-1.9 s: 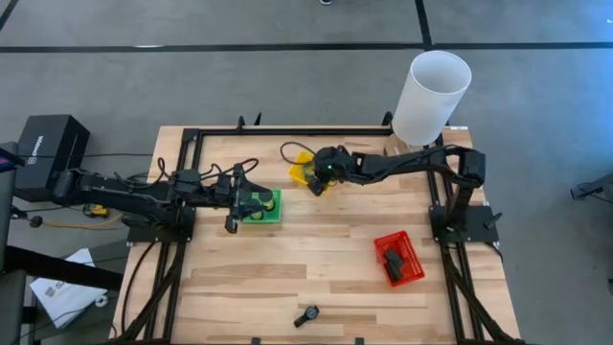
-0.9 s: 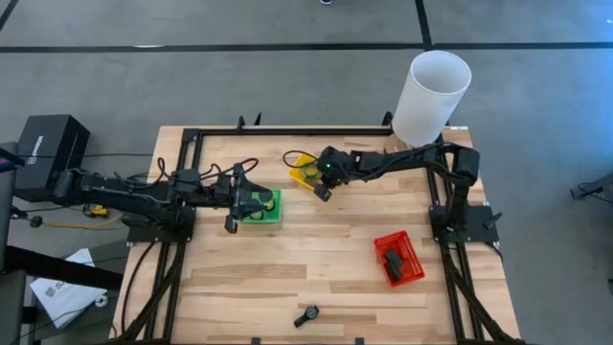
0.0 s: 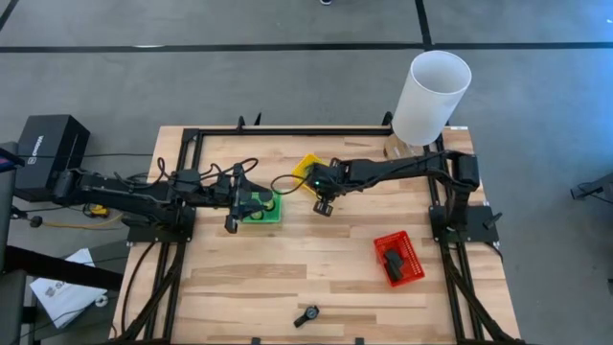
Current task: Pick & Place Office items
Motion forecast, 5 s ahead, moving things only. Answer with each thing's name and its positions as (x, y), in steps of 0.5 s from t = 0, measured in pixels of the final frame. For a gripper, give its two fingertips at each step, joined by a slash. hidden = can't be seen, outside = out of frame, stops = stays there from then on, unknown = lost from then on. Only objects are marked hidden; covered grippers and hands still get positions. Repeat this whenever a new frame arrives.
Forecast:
robot's left gripper: (269, 191)/(268, 206) (269, 191)/(268, 206) (269, 191)/(268, 206) (269, 198)/(266, 213) (268, 203)/(265, 218) (273, 206)/(270, 221) (294, 215)/(290, 229) (300, 243)/(295, 257) (290, 275)/(282, 289) (288, 292)/(282, 305) (287, 290)/(286, 303)
robot's right gripper: (322, 189)/(322, 189) (330, 194)/(330, 194) (326, 211)/(326, 211) (345, 235)/(345, 235) (351, 236)/(351, 236) (349, 225)/(349, 225) (347, 217)/(347, 217) (348, 217)/(348, 217) (347, 217)/(347, 217) (339, 198)/(339, 198) (338, 175)/(338, 175)

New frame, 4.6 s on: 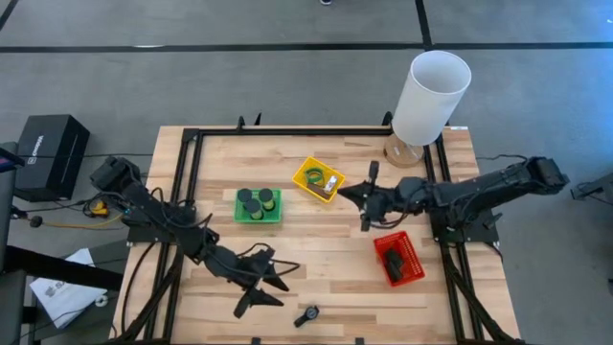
robot's left gripper: (289, 291)/(284, 304) (287, 288)/(286, 301) (301, 319)/(299, 333) (297, 304)/(297, 318) (295, 313)/(295, 330) (299, 318)/(299, 333) (298, 314)/(299, 329) (301, 307)/(303, 324) (299, 309)/(301, 327) (300, 305)/(300, 322) (300, 305)/(300, 314)
robot's right gripper: (337, 192)/(337, 192) (338, 172)/(338, 172) (338, 172)/(338, 172) (338, 173)/(338, 173) (337, 200)/(337, 200) (341, 227)/(341, 227) stops

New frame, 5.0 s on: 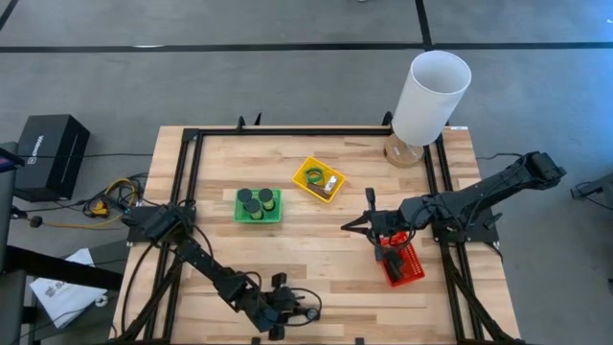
black wristwatch: (307, 313) (307, 311) (300, 302) (294, 290) (293, 272) (294, 262) (295, 260) (297, 256) (299, 250) stops
robot's left gripper: (300, 305)/(300, 314) (300, 309)/(300, 315) (298, 309)/(298, 315) (288, 287)/(288, 293) (288, 264)/(288, 269) (287, 259)/(288, 265) (287, 259)/(289, 265) (288, 258)/(289, 264) (292, 248)/(294, 253) (294, 248)/(297, 254) (295, 253)/(297, 258)
robot's right gripper: (341, 229)/(341, 229) (341, 229)/(341, 229) (342, 229)/(342, 229) (340, 231)/(340, 231) (316, 235)/(316, 228) (303, 259)/(300, 244) (301, 263)/(299, 245) (302, 267)/(301, 249) (297, 261)/(297, 243) (295, 253)/(297, 235) (294, 246)/(296, 233)

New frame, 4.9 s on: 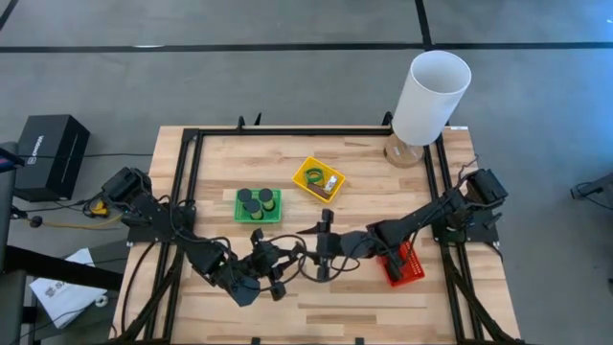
black wristwatch: (299, 248) (300, 247) (300, 246) (300, 240) (305, 221) (314, 195) (318, 182) (320, 177) stops
robot's right gripper: (295, 247)/(297, 232) (293, 241)/(294, 237) (293, 243)/(294, 239) (293, 240)/(294, 236) (299, 213)/(301, 210) (312, 188)/(313, 186) (319, 171)/(320, 169) (320, 169)/(321, 168) (322, 171)/(323, 169) (326, 171)/(329, 169) (322, 175)/(330, 166)

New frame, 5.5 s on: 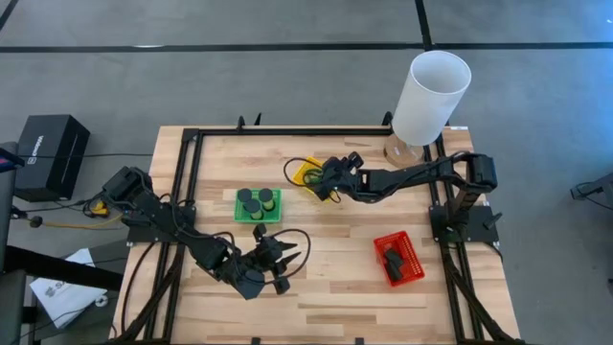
robot's left gripper: (297, 245)/(300, 252) (297, 245)/(300, 252) (297, 245)/(300, 252) (297, 245)/(300, 252) (298, 245)/(300, 252) (298, 245)/(300, 252) (298, 245)/(300, 252) (297, 245)/(300, 252) (288, 239)/(289, 244) (270, 223)/(270, 223) (254, 178)/(254, 178)
robot's right gripper: (320, 172)/(330, 163) (328, 178)/(336, 170) (330, 177)/(331, 177) (329, 183)/(329, 183) (321, 180)/(321, 180) (313, 173)/(313, 173) (314, 181)/(314, 181) (319, 177)/(319, 177) (330, 193)/(330, 193) (343, 226)/(343, 226) (362, 211)/(362, 211)

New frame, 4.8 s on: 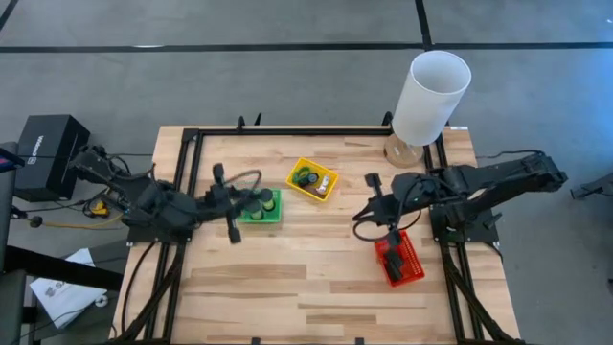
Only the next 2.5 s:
robot's left gripper: (264, 196)/(264, 196) (230, 163)/(230, 163) (209, 176)/(209, 176) (236, 196)/(236, 197) (240, 189)/(240, 189) (235, 194)/(235, 194)
robot's right gripper: (353, 220)/(353, 220) (375, 194)/(375, 194) (381, 190)/(381, 190) (384, 200)/(384, 200) (387, 200)/(387, 200) (391, 210)/(391, 210)

